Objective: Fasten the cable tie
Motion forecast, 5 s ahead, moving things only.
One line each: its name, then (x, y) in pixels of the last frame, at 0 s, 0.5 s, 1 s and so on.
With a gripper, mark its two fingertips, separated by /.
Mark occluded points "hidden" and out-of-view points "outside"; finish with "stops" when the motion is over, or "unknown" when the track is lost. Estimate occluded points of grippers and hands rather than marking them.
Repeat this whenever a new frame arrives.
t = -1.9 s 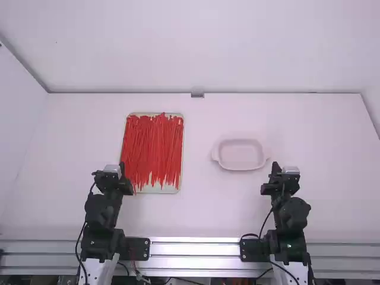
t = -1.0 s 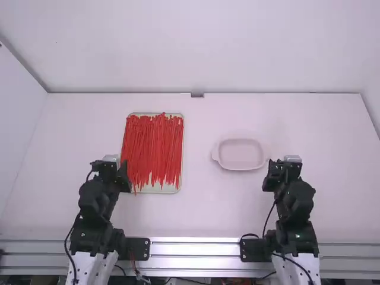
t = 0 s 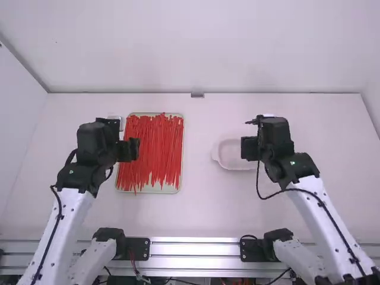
robot's left gripper: (118, 140)/(139, 140) (116, 128)/(142, 127) (116, 125)/(142, 123) (120, 116)/(146, 114) (124, 116)/(147, 116) (131, 120)/(141, 120) (133, 127)/(139, 128) (131, 128)/(136, 129) (134, 126)/(139, 127) stops
robot's right gripper: (243, 142)/(266, 140) (228, 139)/(255, 135) (224, 140)/(251, 135) (226, 137)/(253, 132) (224, 138)/(250, 132) stops

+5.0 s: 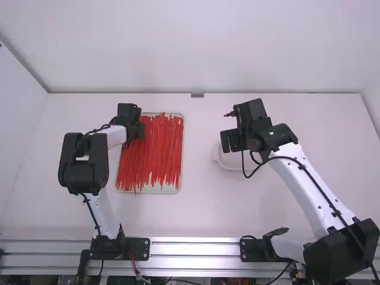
red cable tie: (131, 151) (131, 151) (131, 151) (131, 151) (132, 151) (133, 149) (135, 137) (134, 116) (139, 143) (148, 149) (160, 139)
robot's left gripper: (135, 128)/(139, 128) (135, 130)/(139, 130) (136, 130)/(140, 131) (137, 132)/(140, 132) (137, 132)/(139, 132) (138, 129)/(139, 129) (137, 109)/(137, 109) (125, 78)/(126, 78) (126, 107)/(127, 107) (136, 115)/(136, 115) (147, 103)/(148, 104)
robot's right gripper: (224, 140)/(251, 134) (224, 140)/(251, 134) (224, 140)/(251, 135) (224, 140)/(251, 135) (225, 141)/(251, 135) (225, 141)/(251, 135) (224, 141)/(251, 135) (212, 133)/(236, 125) (189, 134)/(206, 119) (170, 150)/(182, 128) (159, 150)/(170, 126)

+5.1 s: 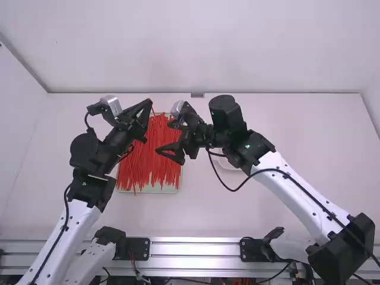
red cable tie: (163, 137) (168, 132) (173, 129) (192, 120) (206, 109) (199, 104) (183, 113) (179, 114) (183, 113) stops
robot's left gripper: (150, 101)/(150, 101) (155, 98)/(155, 98) (153, 97)/(157, 99) (150, 96)/(162, 103) (162, 73)/(174, 97) (171, 63)/(174, 97) (173, 66)/(173, 93) (180, 81)/(180, 84) (180, 83)/(180, 83) stops
robot's right gripper: (157, 149)/(168, 125) (157, 143)/(168, 124) (163, 132)/(163, 132) (189, 115)/(189, 115) (204, 110)/(204, 110) (195, 100)/(195, 100) (176, 113)/(176, 113) (173, 115)/(173, 115) (177, 112)/(177, 112) stops

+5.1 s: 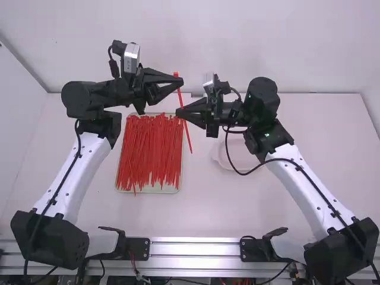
red cable tie: (183, 112) (182, 111) (182, 108) (180, 109) (178, 112) (174, 122) (173, 126) (178, 123) (179, 124) stops
robot's left gripper: (182, 81)/(182, 81) (182, 81)/(182, 81) (182, 69)/(182, 69) (179, 72)/(179, 72) (178, 74)/(178, 74) (173, 80)/(173, 80) (175, 84)/(175, 84) (178, 85)/(178, 85) stops
robot's right gripper: (177, 112)/(177, 112) (176, 128)/(179, 108) (178, 138)/(181, 114) (190, 136)/(199, 112) (201, 151)/(200, 119) (202, 149)/(197, 118) (194, 146)/(190, 127) (183, 152)/(180, 141) (181, 150)/(180, 146) stops

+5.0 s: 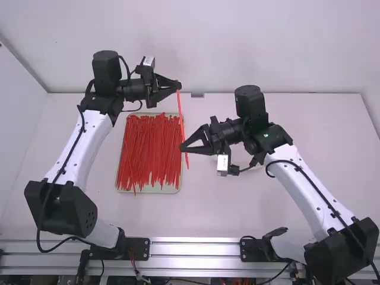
red cable tie: (182, 124) (181, 116) (182, 110) (179, 97) (181, 94) (176, 98) (174, 101) (174, 99) (175, 97) stops
robot's left gripper: (180, 85)/(180, 85) (180, 83)/(180, 83) (180, 81)/(180, 81) (180, 69)/(180, 69) (182, 76)/(182, 76) (182, 77)/(182, 77) (174, 82)/(174, 82) (174, 82)/(174, 82) (178, 81)/(178, 81) (179, 81)/(179, 81) (179, 77)/(179, 77)
robot's right gripper: (181, 149)/(181, 149) (179, 138)/(179, 138) (179, 131)/(179, 131) (174, 103)/(174, 103) (180, 99)/(180, 99) (172, 105)/(172, 105) (172, 110)/(172, 110) (172, 106)/(172, 106) (173, 102)/(173, 102) stops

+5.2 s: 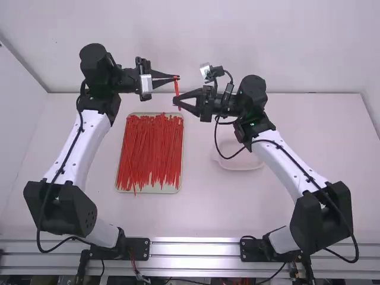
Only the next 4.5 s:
red cable tie: (178, 94) (179, 94) (179, 94) (179, 95) (180, 94) (181, 96) (183, 102) (185, 107) stops
robot's left gripper: (179, 77)/(179, 77) (183, 79)/(183, 79) (183, 82)/(183, 82) (183, 86)/(183, 86) (184, 88)/(184, 88) (185, 90)/(185, 90) (186, 95)/(186, 95) (189, 100)/(189, 100) stops
robot's right gripper: (175, 99)/(175, 99) (175, 99)/(175, 99) (175, 95)/(175, 95) (175, 94)/(175, 94) (176, 91)/(176, 91) (176, 92)/(176, 91) (189, 94)/(190, 89) (188, 95)/(188, 89) (183, 97)/(182, 92) (182, 95)/(182, 92)

